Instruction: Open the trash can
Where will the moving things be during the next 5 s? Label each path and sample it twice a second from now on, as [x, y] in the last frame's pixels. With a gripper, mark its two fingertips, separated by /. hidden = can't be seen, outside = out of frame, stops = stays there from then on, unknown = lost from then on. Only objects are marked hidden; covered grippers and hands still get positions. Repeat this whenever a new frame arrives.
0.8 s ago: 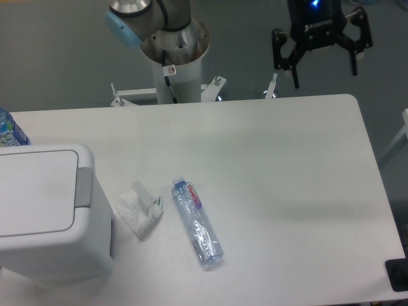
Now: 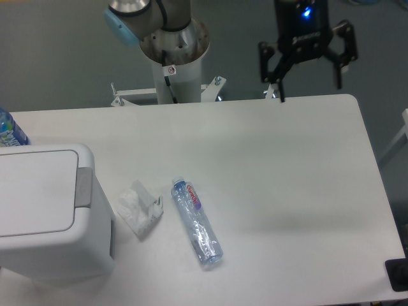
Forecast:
gripper: [340, 83]/[288, 96] [293, 128]/[242, 137] [234, 157]/[184, 163] [200, 167]/[150, 173] [172, 173]/[122, 178] [155, 177]/[104, 180] [143, 180]/[93, 183] [143, 183]/[93, 186] [143, 184]/[93, 187] [151, 179]/[98, 183] [224, 165]/[173, 174]

